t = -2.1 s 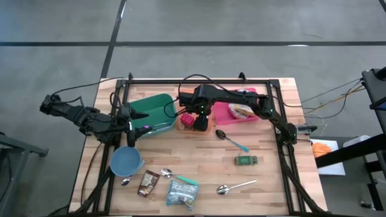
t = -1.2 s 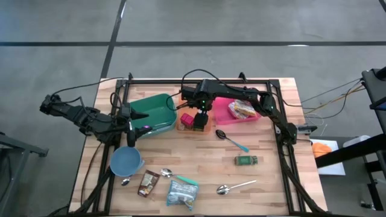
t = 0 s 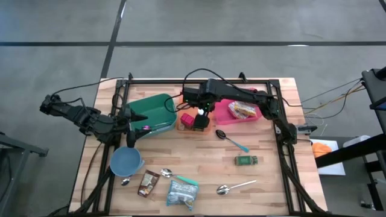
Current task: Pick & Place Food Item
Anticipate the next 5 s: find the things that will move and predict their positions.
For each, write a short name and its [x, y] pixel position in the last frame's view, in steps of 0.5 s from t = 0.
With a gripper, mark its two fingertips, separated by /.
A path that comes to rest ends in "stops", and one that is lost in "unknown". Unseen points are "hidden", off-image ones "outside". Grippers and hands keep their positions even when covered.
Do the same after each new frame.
black spoon with blue handle: [232, 140] [232, 140] [232, 140] [232, 140] [232, 140] [232, 140] [231, 141] [226, 145] [213, 142] [199, 134] [183, 137]
robot's left gripper: [149, 118]/[152, 130] [149, 119]/[152, 131] [149, 119]/[153, 131] [150, 119]/[153, 131] [149, 118]/[153, 130] [149, 118]/[153, 130] [149, 118]/[153, 130] [149, 116]/[153, 128] [153, 116]/[157, 128] [166, 122]/[169, 136] [178, 129]/[180, 145]
robot's right gripper: [204, 119]/[209, 106] [211, 132]/[216, 118] [220, 143]/[227, 131] [225, 145]/[233, 134] [228, 143]/[233, 136] [229, 141]/[232, 138] [229, 139]/[230, 139] [224, 143]/[224, 142] [213, 143]/[213, 143] [198, 126]/[199, 126] [179, 134]/[179, 134]

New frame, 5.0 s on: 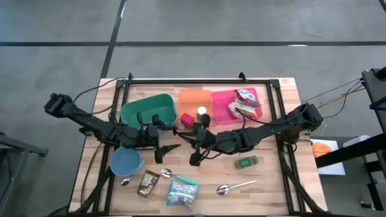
black spoon with blue handle: [183, 137] [181, 141] [179, 147] [179, 149] [179, 149] [179, 149] [177, 148] [172, 146] [170, 145] [168, 145] [167, 143]
robot's left gripper: [178, 129]/[180, 145] [178, 130]/[179, 146] [180, 140]/[177, 155] [179, 147]/[178, 151] [177, 153]/[177, 153] [177, 153]/[177, 153] [177, 153]/[177, 153] [173, 151]/[173, 151] [173, 150]/[173, 150] [173, 150]/[173, 150] [172, 148]/[170, 155]
robot's right gripper: [179, 134]/[179, 134] [176, 142]/[176, 142] [173, 145]/[173, 145] [173, 148]/[173, 148] [173, 149]/[173, 149] [173, 149]/[173, 149] [174, 155]/[173, 144] [173, 154]/[174, 141] [169, 150]/[170, 143] [171, 151]/[171, 151] [171, 150]/[171, 150]

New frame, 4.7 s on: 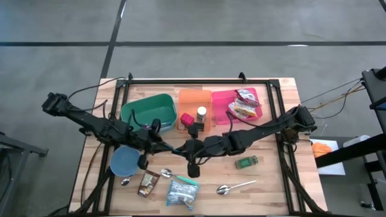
black spoon with blue handle: [167, 145] [168, 142] [173, 129] [171, 128] [169, 130] [167, 132] [165, 134] [164, 136] [163, 133] [156, 122] [154, 121]
robot's left gripper: [172, 150]/[172, 151] [169, 145]/[166, 156] [157, 133]/[157, 146] [166, 138]/[166, 147] [170, 136]/[170, 144] [173, 136]/[172, 142] [174, 135]/[173, 137] [173, 136]/[173, 136] [170, 133]/[170, 133] [155, 113]/[155, 113] [159, 113]/[159, 113]
robot's right gripper: [172, 151]/[172, 151] [172, 150]/[172, 150] [182, 139]/[182, 139] [182, 144]/[182, 144] [179, 148]/[179, 148] [177, 150]/[177, 149] [176, 152]/[176, 152] [176, 152]/[176, 152] [177, 159]/[177, 151] [185, 145]/[188, 135] [195, 149]/[198, 139]

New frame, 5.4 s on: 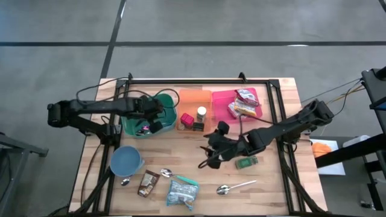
black spoon with blue handle: [153, 122] [151, 128] [151, 130] stops
robot's left gripper: [156, 115]/[156, 115] [156, 123]/[156, 123] [155, 127]/[155, 127] [157, 125]/[159, 128] [155, 126]/[159, 132] [156, 123]/[160, 129] [156, 130]/[159, 137] [162, 142]/[163, 150] [169, 161]/[168, 170] [176, 171]/[172, 179] [177, 172]/[173, 179]
robot's right gripper: [200, 147]/[203, 137] [207, 142]/[210, 133] [207, 142]/[210, 133] stops

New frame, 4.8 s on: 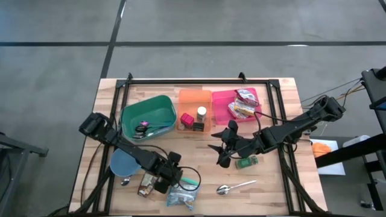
silver spoon with green handle: [179, 177] [179, 177] [179, 178] [175, 167] [166, 148] [156, 127] [150, 116] [152, 120] [154, 124] stops
robot's left gripper: [177, 172]/[173, 180] [176, 174]/[174, 178] [174, 175]/[174, 175] [172, 167]/[172, 167] [161, 140]/[161, 140] [146, 120]/[146, 120] [147, 122]/[147, 122] [150, 127]/[150, 127] [151, 129]/[151, 129] [151, 130]/[151, 130] [151, 130]/[152, 133]

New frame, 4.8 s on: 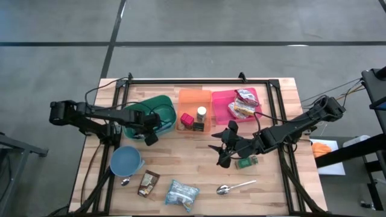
blue cup: [127, 162] [127, 162] [127, 162] [127, 162] [127, 162] [127, 161] [126, 159] [126, 156] stops
robot's left gripper: [150, 130]/[151, 131] [152, 129]/[154, 134] [148, 126]/[151, 132] [138, 154]/[141, 161] [128, 179]/[132, 186] [128, 184]/[132, 192] [127, 177]/[132, 184] [128, 174]/[133, 180] [129, 172]/[134, 179] [132, 174]/[136, 180] [133, 176]/[135, 180]

